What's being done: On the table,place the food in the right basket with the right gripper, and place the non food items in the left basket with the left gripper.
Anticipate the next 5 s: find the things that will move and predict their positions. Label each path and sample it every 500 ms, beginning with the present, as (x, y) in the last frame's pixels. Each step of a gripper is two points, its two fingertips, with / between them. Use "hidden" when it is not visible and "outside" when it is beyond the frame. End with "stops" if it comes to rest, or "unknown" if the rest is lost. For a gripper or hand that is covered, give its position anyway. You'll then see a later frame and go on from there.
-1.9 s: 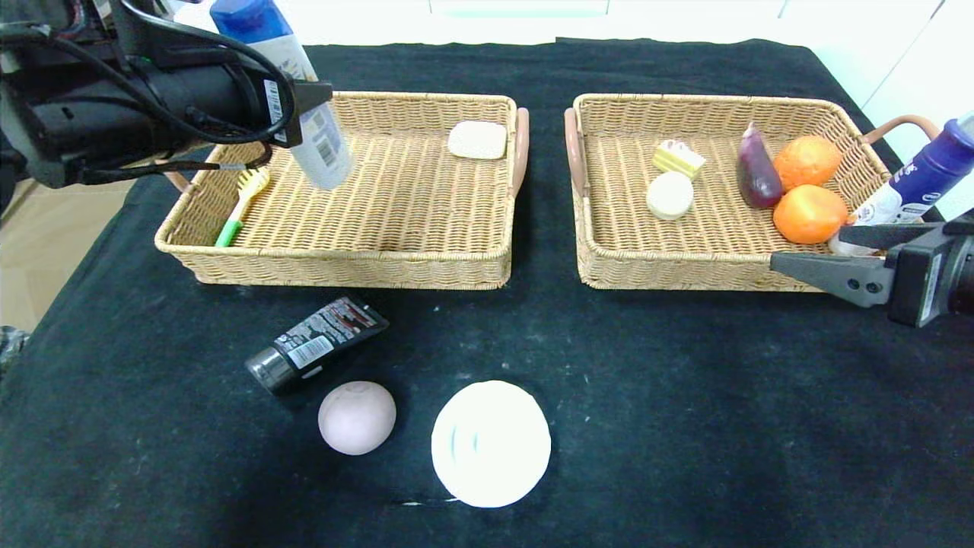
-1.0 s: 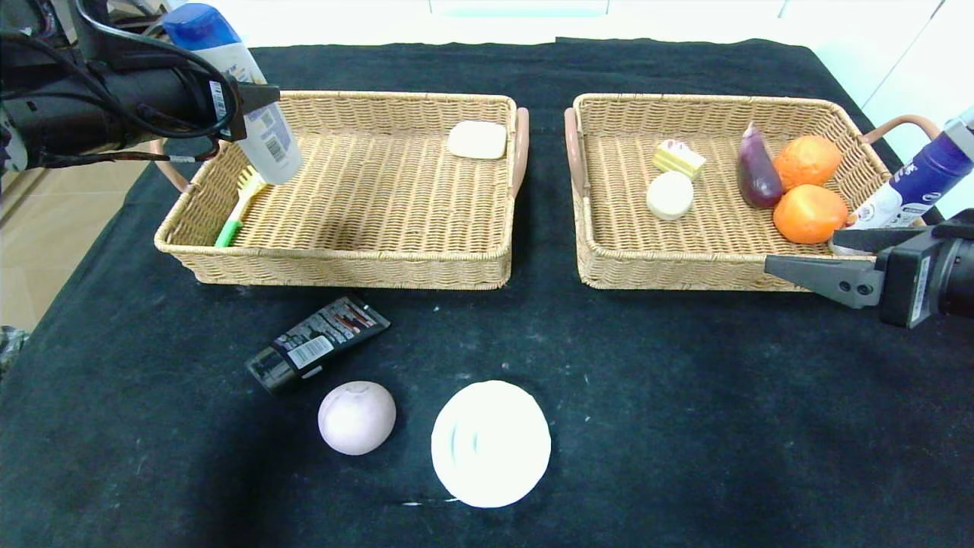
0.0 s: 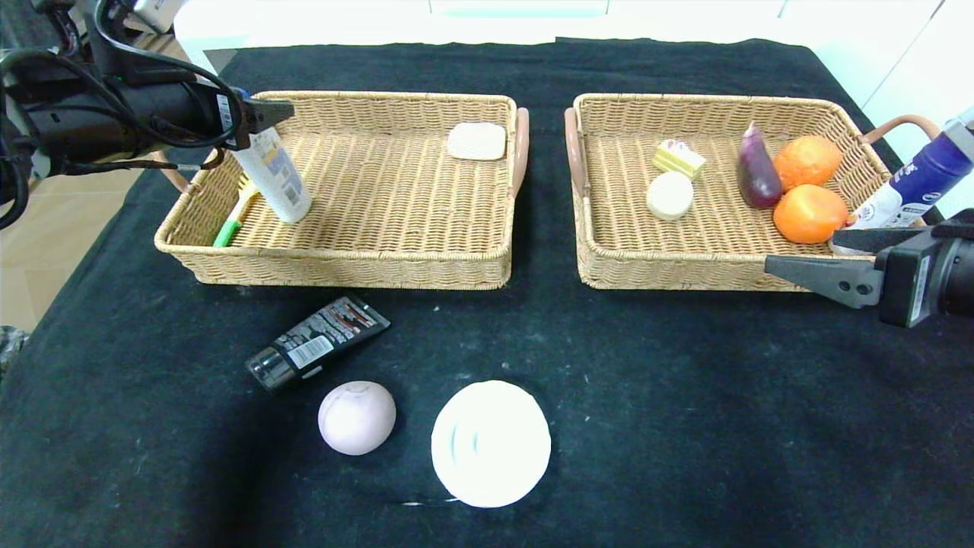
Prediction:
robot's left gripper: (232, 99)/(285, 111) (220, 92)/(287, 108) (193, 110)/(267, 124) (148, 139)/(229, 156) (152, 213)/(222, 248) (200, 272)/(260, 319) (229, 306)/(285, 355) (258, 322)/(310, 371) (273, 324)/(324, 372) (275, 328)/(326, 377) (285, 341)/(313, 368)

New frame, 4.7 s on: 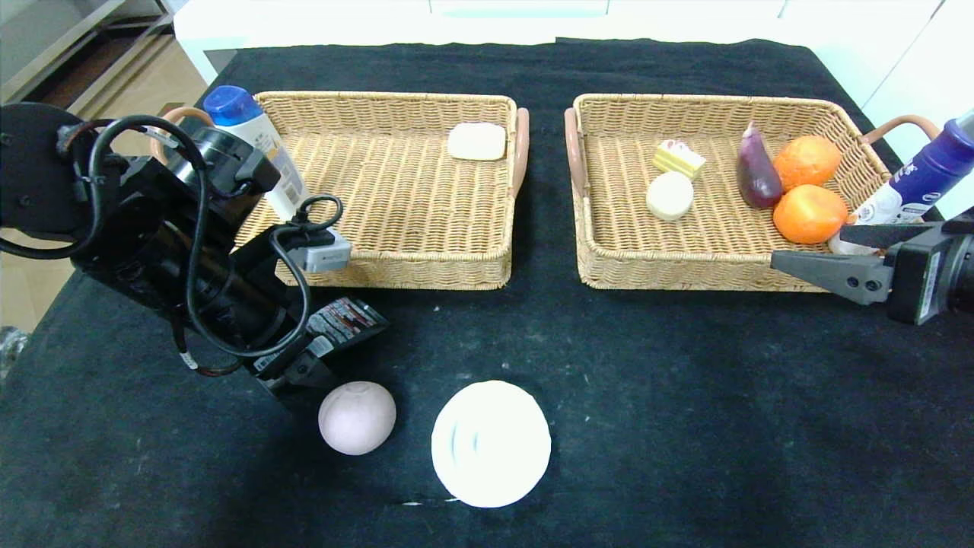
black cosmetic tube: (317, 344) (317, 344) (317, 344) (312, 343) (294, 337) (279, 312) (291, 252) (303, 193) (321, 141) (349, 104) (374, 106)
robot's left gripper: (275, 329)/(324, 378) (288, 343)/(311, 365) (287, 345)/(310, 367) (280, 354)/(302, 376) (258, 349)/(280, 374) (229, 330)/(254, 358) (227, 292)/(254, 320) (242, 225)/(275, 247) (291, 158)/(325, 173) (325, 123)/(359, 131) (354, 129)/(385, 135)

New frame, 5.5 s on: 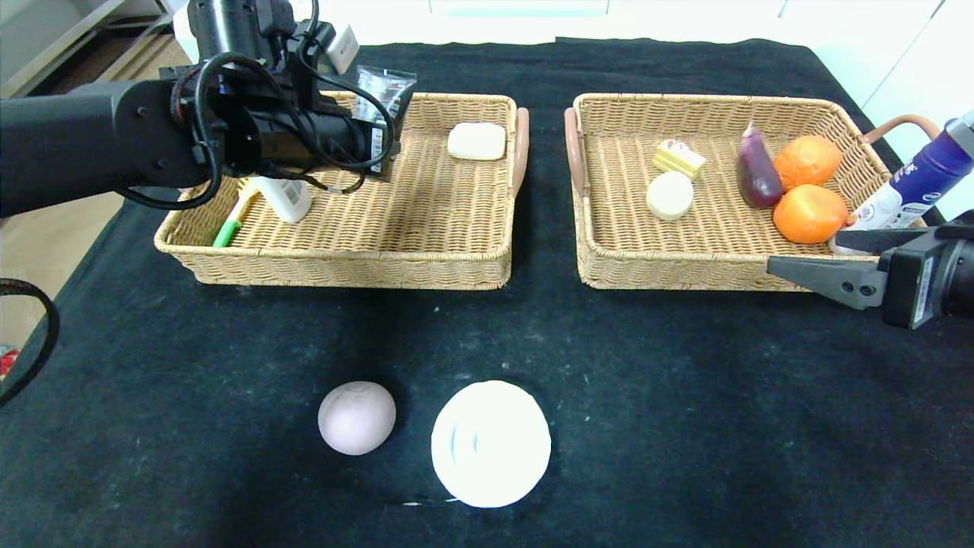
black cosmetic tube: (379, 122) (400, 171) stops
robot's left gripper: (361, 140)/(390, 146) (350, 138)/(402, 149) (337, 130)/(401, 142) (319, 151)/(393, 156) (313, 194)/(396, 186) (326, 253)/(417, 234) (357, 316)/(458, 295) (369, 387)/(476, 368) (381, 435)/(493, 416) (381, 476)/(492, 462) (394, 470)/(499, 454)

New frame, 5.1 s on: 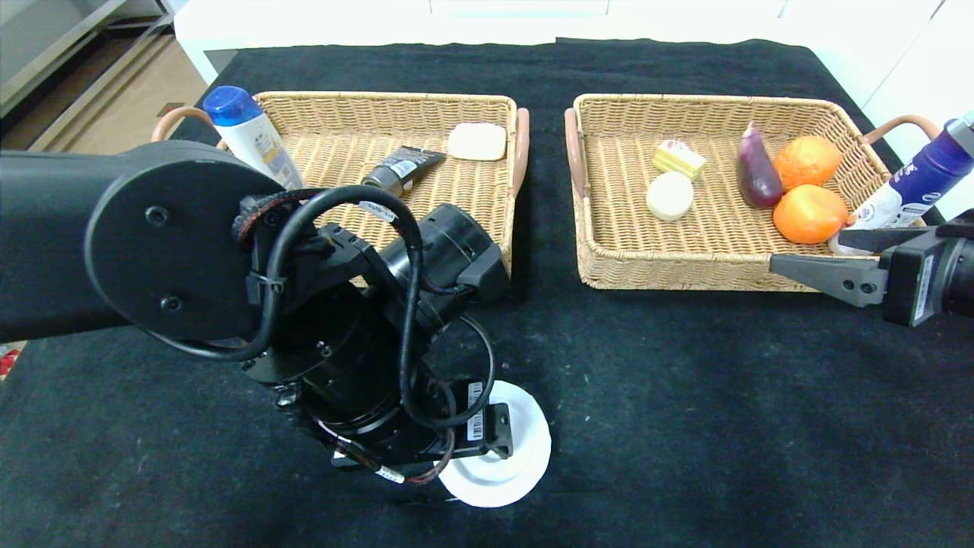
round white dish: (490, 443) (491, 443) (491, 443) (490, 444) (486, 446) (485, 445) (480, 430) (451, 371) (403, 267) (361, 183) (338, 147)
robot's left gripper: (398, 465)/(501, 449) (401, 453)/(502, 438) (417, 452)/(488, 442) (441, 450)/(463, 447) (440, 453)/(461, 450) (437, 452)/(459, 449) (433, 439)/(456, 435) (403, 384)/(428, 380) (351, 262)/(373, 258) (313, 188)/(331, 182) (300, 161)/(316, 155)

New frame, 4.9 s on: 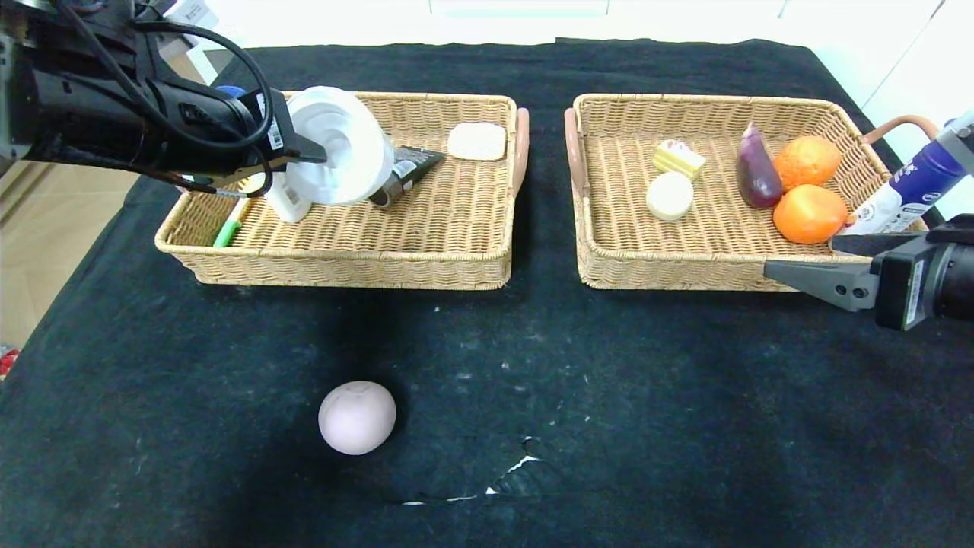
round white dish: (336, 146) (343, 150) (377, 184) (406, 211) (419, 222) stops
robot's left gripper: (300, 164)/(316, 158) (310, 168)/(325, 162) (306, 170)/(334, 160) (295, 176)/(348, 157) (297, 181)/(361, 158) (268, 219)/(345, 195) (246, 291)/(337, 283) (255, 348)/(350, 356) (273, 392)/(366, 409) (295, 415)/(386, 434) (300, 416)/(390, 434)

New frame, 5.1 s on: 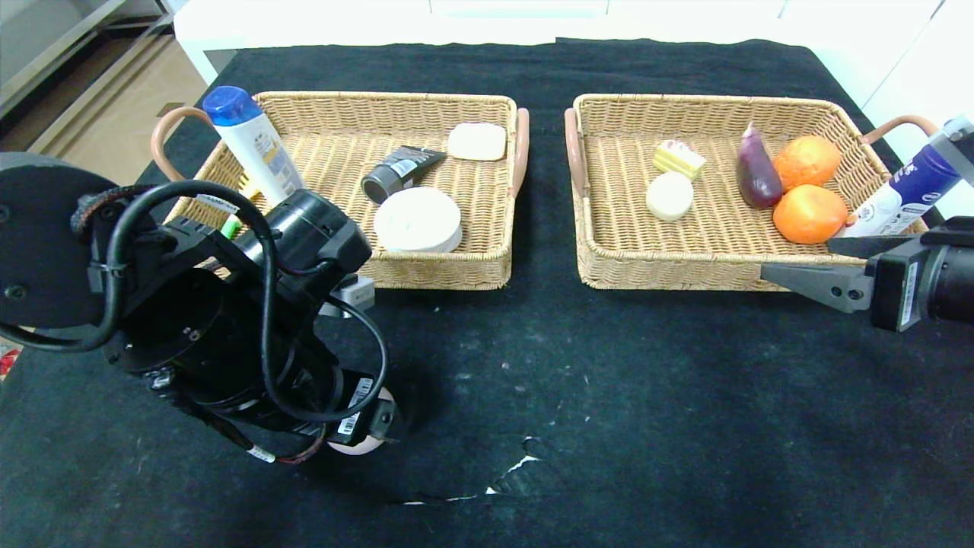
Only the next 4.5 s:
pale pink ball: (356, 417) (355, 417) (354, 417) (355, 416) (361, 414) (407, 370) (489, 358) (552, 365) (612, 375) (644, 381)
robot's left gripper: (301, 417)/(392, 434) (320, 423)/(373, 433) (343, 428)/(351, 429) (346, 430)/(354, 431) (360, 423)/(368, 424) (402, 379)/(410, 380) (486, 362)/(495, 362) (574, 378)/(584, 378) (624, 380)/(634, 380) (647, 379)/(656, 379)

